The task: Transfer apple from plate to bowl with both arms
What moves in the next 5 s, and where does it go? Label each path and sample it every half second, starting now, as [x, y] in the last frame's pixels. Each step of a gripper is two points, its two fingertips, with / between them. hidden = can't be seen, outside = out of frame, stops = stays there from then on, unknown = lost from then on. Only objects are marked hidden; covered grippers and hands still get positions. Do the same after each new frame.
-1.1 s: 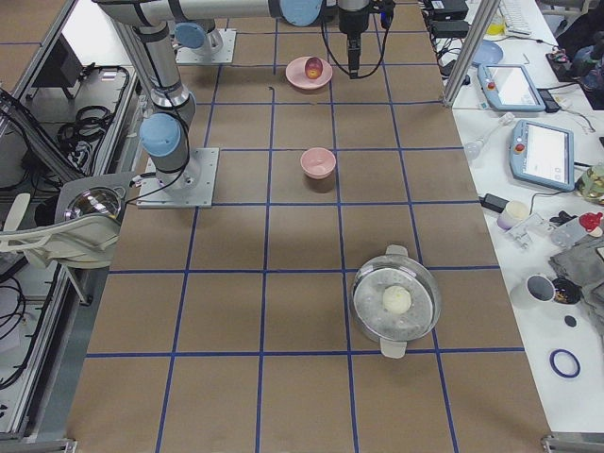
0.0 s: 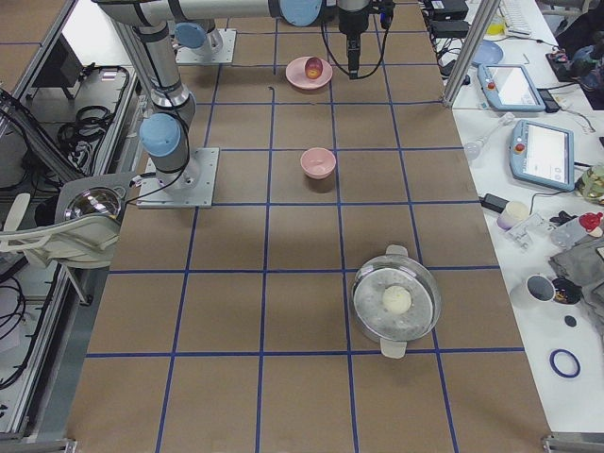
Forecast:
small pink bowl: [318, 163] [318, 163] [318, 163] [318, 163] [318, 163] [318, 163] [318, 163] [318, 163] [318, 163] [318, 158] [319, 143]
robot's left gripper: outside outside outside outside outside outside outside/[324, 3] [319, 32]/[320, 44] [315, 54]/[316, 66] [314, 61]/[315, 73] [314, 64]/[314, 73]
robot's right gripper: [354, 59]/[354, 78] [353, 60]/[352, 79] [351, 61]/[351, 80] [352, 62]/[352, 82] [352, 62]/[352, 82] [351, 63]/[351, 82] [347, 68]/[347, 88] [331, 121]/[331, 144] [317, 162]/[316, 184] [318, 170]/[318, 187] [320, 178]/[320, 179]

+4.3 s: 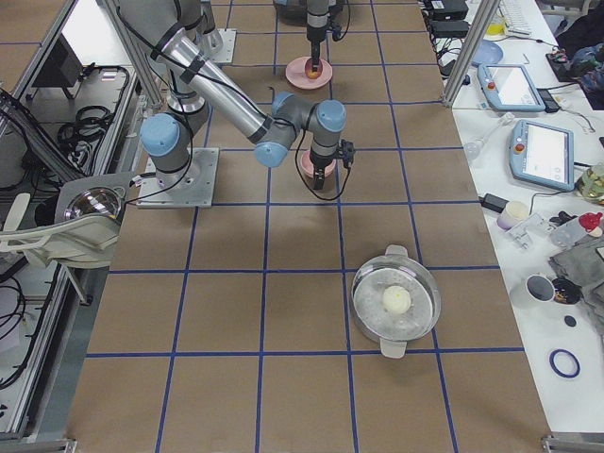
red-yellow apple: [313, 68] hidden hidden hidden hidden hidden [318, 79] [315, 100] [316, 110] [317, 116] [317, 116]
small pink bowl: [318, 163] [319, 149] [320, 134] [321, 120] [317, 117] stops
robot's left gripper: [314, 59]/[315, 72] [314, 65]/[314, 74] [315, 62]/[315, 71] [319, 60]/[319, 68] [319, 60]/[319, 69] [319, 64]/[320, 72] [318, 73]/[322, 81] [314, 95]/[318, 103] [316, 105]/[319, 113] [316, 105]/[320, 116] [323, 86]/[326, 96]
robot's right gripper: [317, 168]/[317, 188] [319, 176]/[319, 183] [323, 168]/[323, 169] [321, 132]/[321, 133] [316, 126]/[316, 127] [335, 114]/[335, 128] [349, 82]/[349, 99] [347, 57]/[348, 75] [336, 55]/[336, 72] stops

